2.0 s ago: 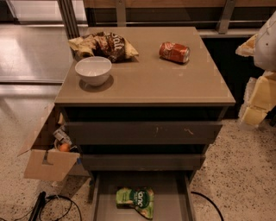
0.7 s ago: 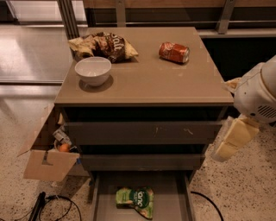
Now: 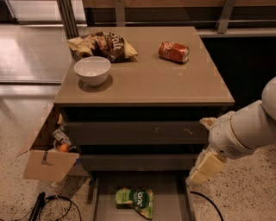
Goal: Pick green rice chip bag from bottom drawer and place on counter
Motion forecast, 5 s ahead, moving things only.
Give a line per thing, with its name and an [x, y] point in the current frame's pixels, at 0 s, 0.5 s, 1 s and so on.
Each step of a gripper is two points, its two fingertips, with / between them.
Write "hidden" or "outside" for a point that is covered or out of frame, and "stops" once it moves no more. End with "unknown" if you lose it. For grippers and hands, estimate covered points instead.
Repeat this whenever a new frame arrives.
robot gripper with yellow fingers: [201, 121]/[190, 183] [194, 125]/[183, 189] [184, 137]/[172, 199] [178, 148]/[164, 206] [171, 158]/[157, 210] [169, 159]/[155, 211] [168, 161]/[152, 208] [165, 163]/[153, 205] [162, 167]/[150, 208] [160, 174]/[147, 213] [158, 182]/[144, 217]

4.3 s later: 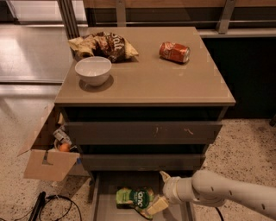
robot gripper with yellow fingers: [160, 172]/[147, 212] [159, 179]/[145, 216] [157, 187]/[142, 219] [155, 188]/[141, 219] [154, 183]/[141, 215] [152, 182]/[140, 215] [151, 183]/[139, 218] [152, 183]/[140, 219] [149, 183]/[136, 219] [145, 183]/[133, 218] [144, 184]/[132, 218]

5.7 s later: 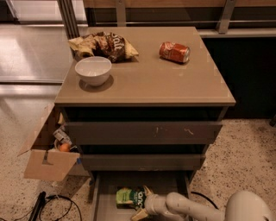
green rice chip bag: [136, 200] [135, 202] [133, 203] [134, 203] [134, 202] [135, 201] [135, 199] [139, 196] [144, 193] [145, 192] [145, 189]
robot gripper with yellow fingers: [144, 186]/[132, 219] [142, 188]/[131, 215] [139, 191]/[131, 211] [139, 191]/[131, 209] [139, 191]/[132, 208] [139, 191]/[132, 206] [140, 189]/[134, 205] [143, 185]/[138, 202] [148, 181]/[144, 199] [148, 181]/[144, 198] [149, 178]/[145, 198]

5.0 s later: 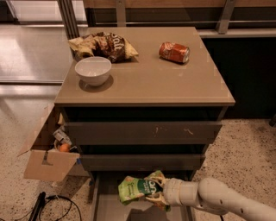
green rice chip bag: [145, 189] [145, 184] [146, 179] [149, 168] [157, 143] [164, 122] [161, 118] [161, 98] [158, 71] [162, 69] [167, 71]
robot gripper with yellow fingers: [149, 178]/[145, 198] [150, 172]/[147, 194] [151, 166]/[149, 190] [154, 153]/[152, 179] [161, 129]/[159, 155] [168, 105]/[166, 132] [165, 102]/[164, 129] [165, 81]/[163, 107] [163, 53]/[160, 78] [168, 51]/[163, 73] [172, 55]/[167, 74]

